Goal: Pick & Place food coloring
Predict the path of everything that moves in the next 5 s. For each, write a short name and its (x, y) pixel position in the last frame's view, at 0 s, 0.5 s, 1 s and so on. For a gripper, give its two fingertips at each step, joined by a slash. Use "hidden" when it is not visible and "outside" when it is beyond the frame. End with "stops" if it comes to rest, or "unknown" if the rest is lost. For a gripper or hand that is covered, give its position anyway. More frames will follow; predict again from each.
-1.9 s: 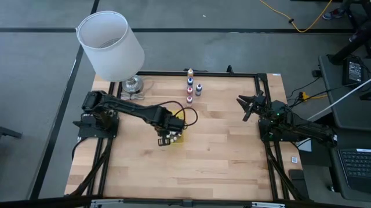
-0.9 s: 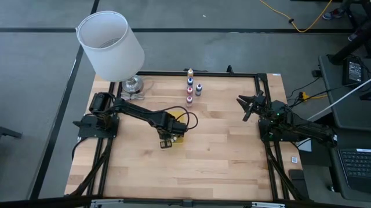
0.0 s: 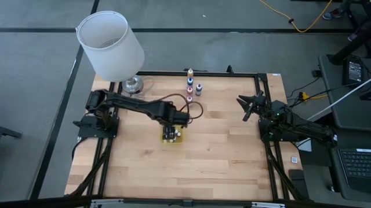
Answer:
robot's left gripper: (170, 118)/(171, 127) (188, 93)/(191, 104) (197, 82)/(202, 92) (195, 79)/(201, 87) (197, 83)/(202, 91) (198, 82)/(203, 91) (194, 79)/(199, 88) (195, 79)/(198, 86) (196, 81)/(197, 85) (195, 81)/(196, 85) (185, 104)/(185, 109)

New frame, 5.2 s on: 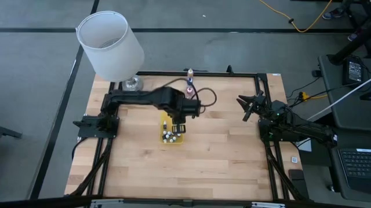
robot's left gripper: (181, 113)/(181, 118) (179, 114)/(180, 119) (180, 118)/(181, 122) (179, 120)/(180, 125) (178, 115)/(179, 122) (173, 92)/(178, 101) (177, 89)/(185, 94) (187, 93)/(195, 98) (186, 98)/(194, 102) (187, 98)/(193, 101) (190, 97)/(194, 100)

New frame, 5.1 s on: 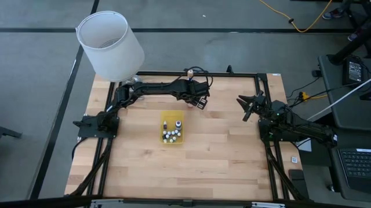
purple food coloring bottle: (190, 102) (190, 102) (191, 102) hidden hidden hidden hidden hidden hidden hidden (170, 127)
robot's left gripper: (190, 97)/(194, 100) (190, 99)/(194, 102) (191, 99)/(194, 101) (187, 100)/(190, 103) (179, 97)/(182, 101) (173, 106)/(175, 111) (169, 117)/(171, 122) (169, 123)/(171, 127) (170, 123)/(172, 128) (172, 117)/(175, 123) (182, 92)/(188, 100)

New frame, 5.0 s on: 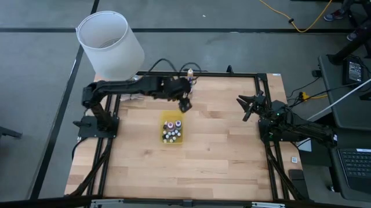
robot's left gripper: (182, 92)/(188, 100) (188, 84)/(196, 90) (185, 86)/(193, 91) (187, 88)/(194, 93) (188, 89)/(192, 92) (189, 92)/(193, 94) (184, 93)/(187, 97) (177, 105)/(180, 109) (177, 114)/(179, 118) stops

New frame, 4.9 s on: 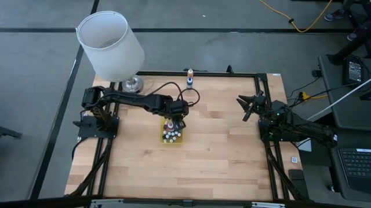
robot's left gripper: (178, 113)/(180, 117) (179, 115)/(181, 119) (178, 114)/(181, 119) (179, 106)/(183, 113) (181, 87)/(186, 92) (187, 77)/(193, 82) (186, 79)/(192, 82) (187, 78)/(193, 82) (189, 80)/(193, 82) (188, 81)/(192, 84) (183, 90)/(186, 94)

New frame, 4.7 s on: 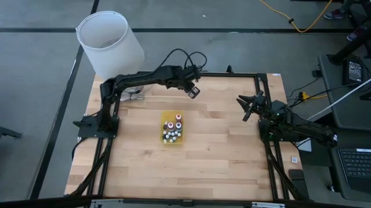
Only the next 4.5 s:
robot's left gripper: (187, 82)/(190, 85) (178, 97)/(181, 100) (172, 110)/(174, 114) (173, 117)/(175, 121) (173, 116)/(175, 121) (175, 103)/(179, 110) (183, 79)/(190, 87) (187, 69)/(196, 75) (186, 68)/(195, 72) (188, 70)/(195, 76)

